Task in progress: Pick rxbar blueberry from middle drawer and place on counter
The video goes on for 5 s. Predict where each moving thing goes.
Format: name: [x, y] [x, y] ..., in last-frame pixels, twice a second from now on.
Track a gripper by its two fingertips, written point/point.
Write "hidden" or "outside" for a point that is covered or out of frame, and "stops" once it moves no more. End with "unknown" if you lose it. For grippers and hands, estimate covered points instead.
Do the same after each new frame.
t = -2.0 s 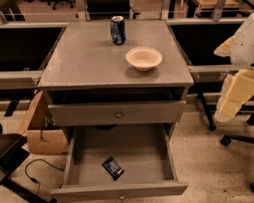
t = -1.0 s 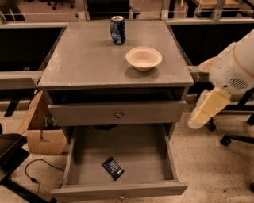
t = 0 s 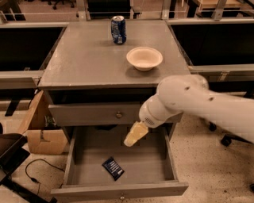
robot gripper with yellow fingers: [127, 144]/[142, 109] [121, 146]/[136, 115] [120, 147]/[135, 118] [120, 167]/[134, 140] [116, 175]/[129, 151] [110, 176]/[124, 155] [104, 173]/[121, 156] [106, 174]/[122, 159] [107, 175]/[121, 162] [110, 172]/[118, 165] [111, 170]/[116, 166]

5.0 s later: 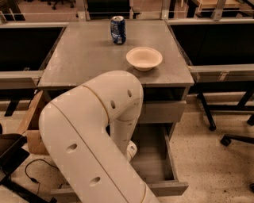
blue rxbar blueberry bar: hidden hidden hidden [109, 156] [98, 147] [100, 135] [100, 131] [98, 112] [96, 92] [98, 73] [99, 53]
robot gripper with yellow fingers: [111, 170]/[116, 166] [110, 169]/[115, 165] [109, 166]/[114, 161] [105, 162]/[111, 156] [92, 151]/[99, 144] [93, 138]/[100, 132] [94, 134]/[101, 127] [92, 115]/[99, 108] [90, 96]/[97, 88] [92, 76]/[98, 68] [94, 56]/[100, 49]

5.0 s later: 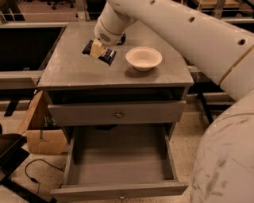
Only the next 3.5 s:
blue rxbar blueberry bar: [99, 53] [101, 60] [97, 62] stops
robot gripper with yellow fingers: [94, 56]/[100, 49] [96, 63]/[102, 57] [92, 64]/[98, 58] [90, 66]/[99, 55] [88, 68]/[101, 51] [87, 70]/[103, 48] [86, 73]/[104, 46] [94, 65]/[114, 37]

